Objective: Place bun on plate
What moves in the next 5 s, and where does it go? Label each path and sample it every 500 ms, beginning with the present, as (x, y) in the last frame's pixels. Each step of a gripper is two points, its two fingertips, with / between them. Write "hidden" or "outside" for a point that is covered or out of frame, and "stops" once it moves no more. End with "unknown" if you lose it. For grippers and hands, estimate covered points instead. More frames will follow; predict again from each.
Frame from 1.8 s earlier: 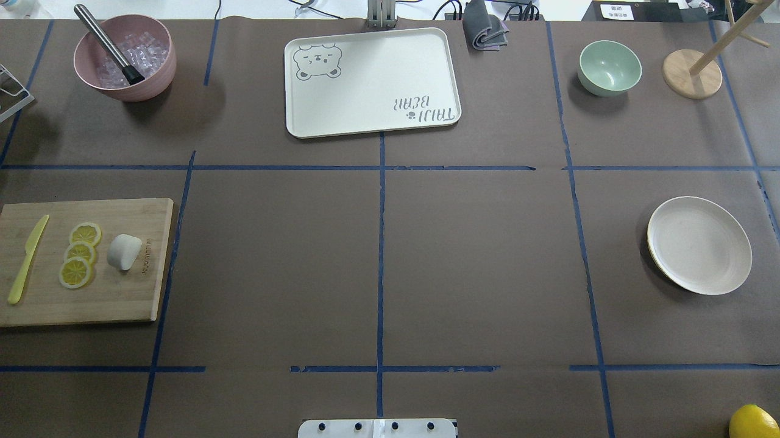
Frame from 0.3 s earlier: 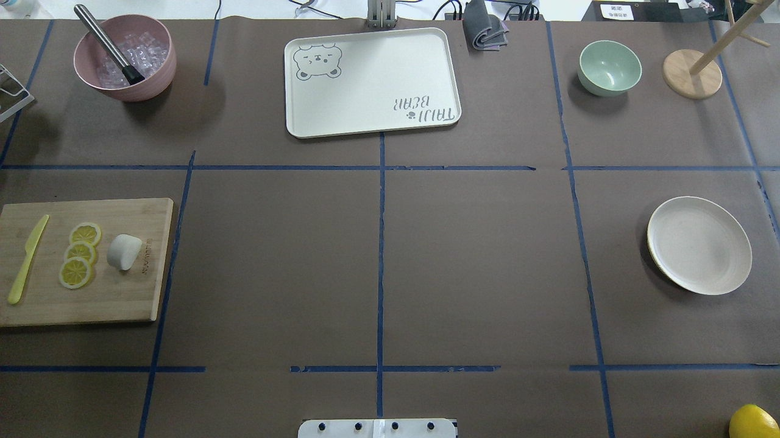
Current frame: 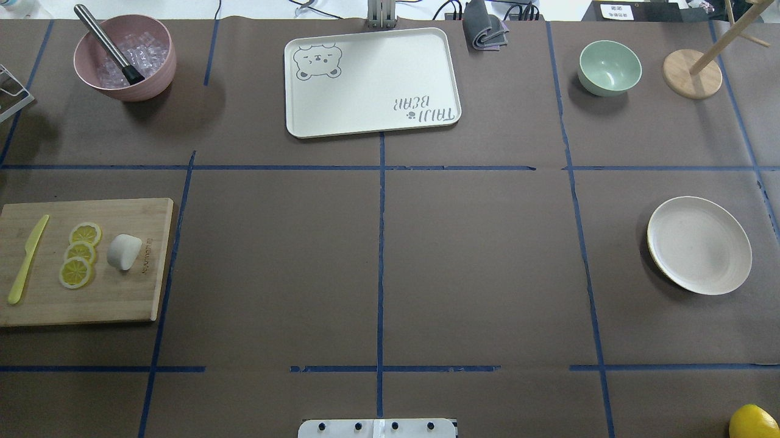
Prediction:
round cream plate: (700, 245) (700, 245) (700, 245) (700, 245) (700, 245) (690, 241) (651, 223) (539, 213) (440, 218) (405, 231) (378, 241)
robot's right gripper: outside outside (758, 245)/outside (734, 247)/(774, 255) (723, 247)/(755, 254) (729, 248)/(736, 249) (708, 233)/(710, 234) (584, 216)/(586, 217) (458, 227)/(460, 228) (430, 244)/(432, 245) (426, 251)/(428, 252)

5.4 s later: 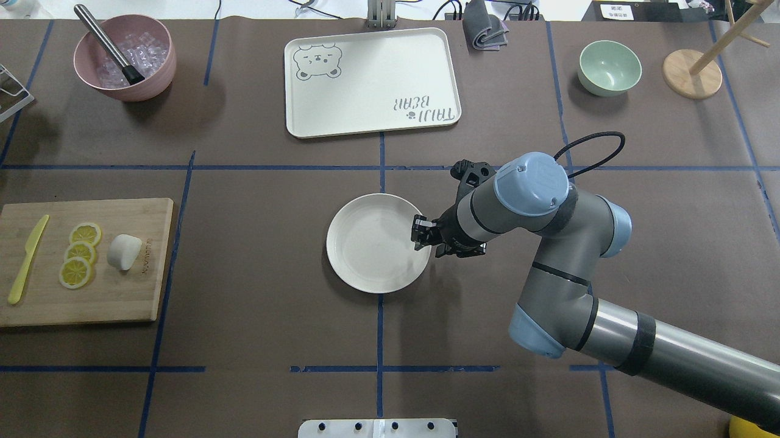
white bun: (124, 252) (124, 252) (124, 252) (124, 252) (124, 252) (125, 252) (127, 252) (130, 252) (211, 255) (293, 257) hidden
robot's left gripper: outside outside outside (63, 238)/(106, 250) (102, 246)/(143, 260) (106, 248)/(146, 262) (115, 249)/(147, 260) (133, 253)/(140, 255) (173, 240)/(178, 241) (292, 253)/(298, 253) (370, 262)/(377, 262)
robot's right gripper: (419, 245)/(437, 251) (452, 206)/(497, 224) (596, 206)/(647, 216) (710, 215)/(761, 218) (721, 219)/(772, 221) (721, 218)/(771, 221) (721, 218)/(771, 221) (721, 218)/(771, 221) (722, 218)/(773, 221) (725, 219)/(776, 221) (729, 220)/(779, 223)

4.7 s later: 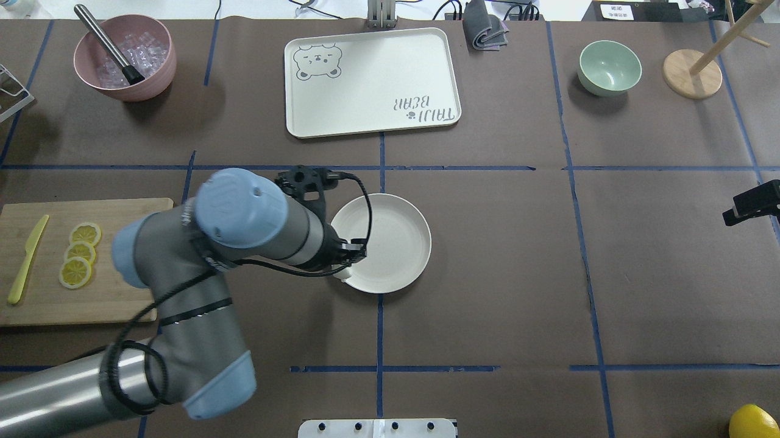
white bun: (341, 262) hidden hidden hidden hidden hidden hidden (377, 252) stops
robot's left gripper: (338, 260)/(345, 260) (381, 261)/(389, 261) (384, 254)/(393, 253) (380, 252)/(390, 251) (370, 252)/(400, 250) (361, 252)/(406, 249) (360, 246)/(406, 243) (310, 219)/(360, 222) (153, 188)/(202, 204) outside/(19, 175) outside
robot's right gripper: (728, 220)/(778, 222) (730, 220)/outside (730, 220)/outside (729, 220)/(779, 222) (729, 220)/(779, 223) (729, 220)/(779, 222) (728, 220)/(779, 222) (735, 220)/outside outside outside outside

